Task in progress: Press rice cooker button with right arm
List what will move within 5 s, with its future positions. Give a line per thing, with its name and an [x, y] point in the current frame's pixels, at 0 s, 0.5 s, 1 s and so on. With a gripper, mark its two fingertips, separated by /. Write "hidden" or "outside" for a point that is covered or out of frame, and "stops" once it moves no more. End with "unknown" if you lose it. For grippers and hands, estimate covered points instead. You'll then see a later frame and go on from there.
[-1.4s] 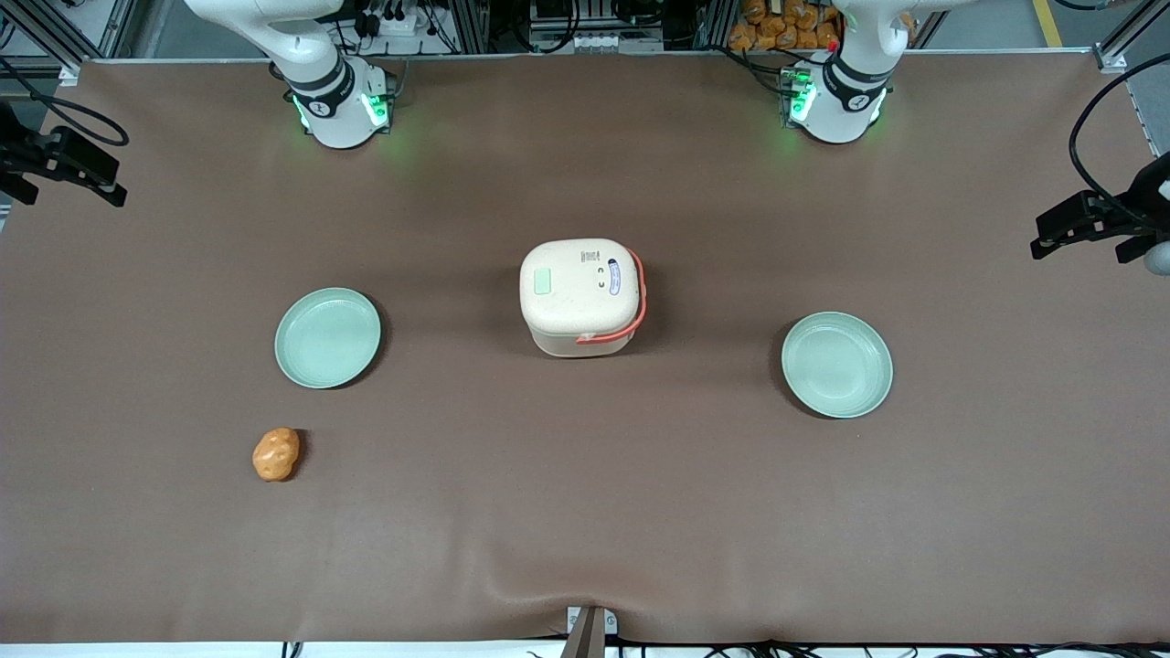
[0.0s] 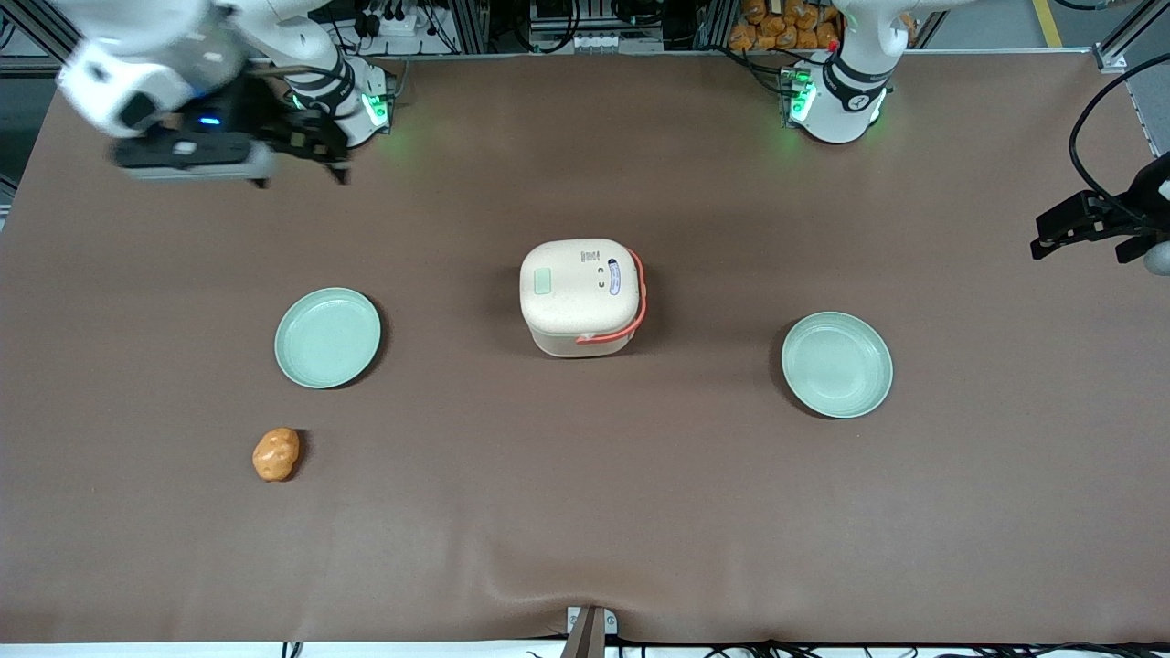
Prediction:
cream rice cooker lid: [580, 285] [580, 285] [580, 285] [580, 285] [580, 285] [580, 285] [580, 285] [580, 285] [580, 285] [602, 264] [624, 255]
gripper: [269, 183]/[343, 179] [398, 219]/[450, 219] [503, 224]/[504, 224] [523, 256]/[524, 256] [539, 283]/[540, 283] [540, 286]/[541, 286] [538, 286]/[538, 286] [539, 288]/[540, 288] [540, 288]/[541, 288] [508, 260]/[522, 261] [321, 248]/[390, 254]

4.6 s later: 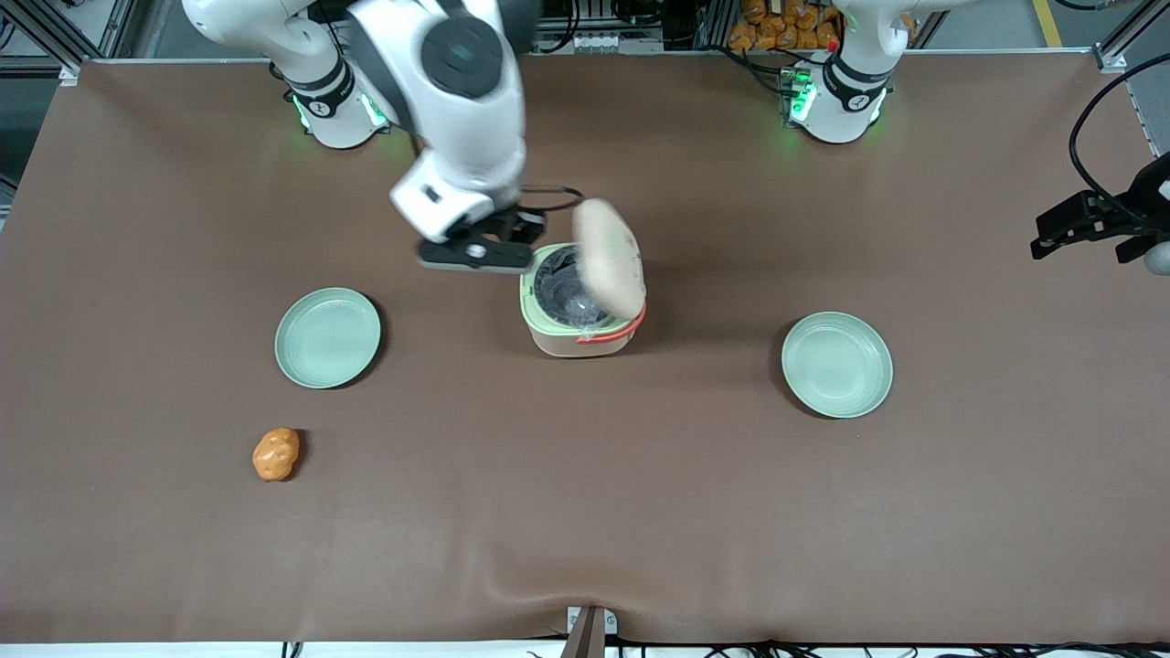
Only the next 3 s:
gripper: [480, 252]/[507, 253] [272, 247]/[348, 254] [102, 234]/[180, 243] [60, 206]/[136, 213] [52, 191]/[128, 198] stops

